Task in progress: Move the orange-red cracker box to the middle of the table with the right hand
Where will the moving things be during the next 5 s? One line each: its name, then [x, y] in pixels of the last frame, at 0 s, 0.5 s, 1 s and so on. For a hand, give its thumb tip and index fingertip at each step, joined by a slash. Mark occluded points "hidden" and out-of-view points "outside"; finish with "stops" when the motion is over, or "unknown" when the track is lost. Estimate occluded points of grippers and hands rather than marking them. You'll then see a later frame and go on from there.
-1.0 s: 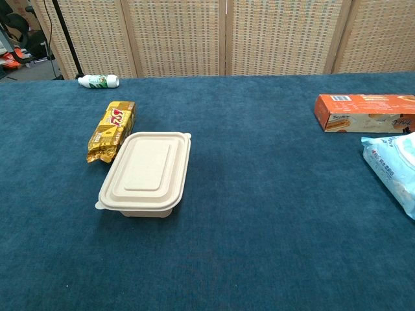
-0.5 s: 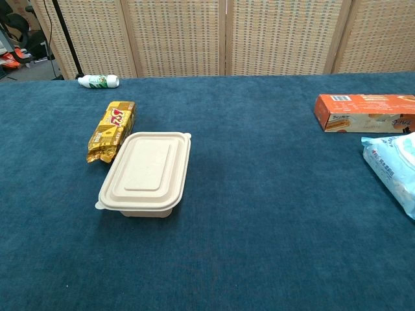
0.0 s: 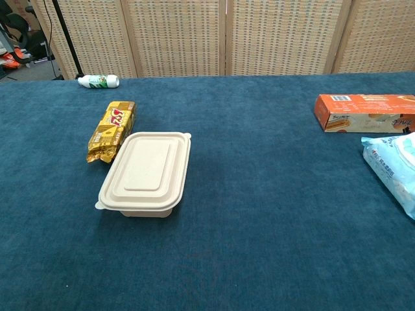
orange-red cracker box: [372, 113] [372, 113] [371, 113] [361, 113] [316, 112] [268, 116] [252, 117] [248, 117] [248, 118] [249, 125] [258, 148]
five-fingered robot hand: outside outside outside [408, 82]/[396, 83] [372, 86]/[350, 87] [332, 87]/[304, 88] [309, 63]/[283, 65] [271, 61]/[250, 64] [250, 95]/[231, 95] [253, 102]/[232, 101] [278, 118]/[245, 118]

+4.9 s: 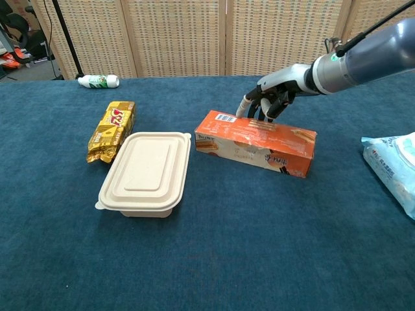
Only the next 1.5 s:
orange-red cracker box: [255, 143] [270, 167] stops
five-fingered robot hand: [268, 117]/[238, 116] [316, 122]/[276, 128] [340, 66]/[291, 67] outside

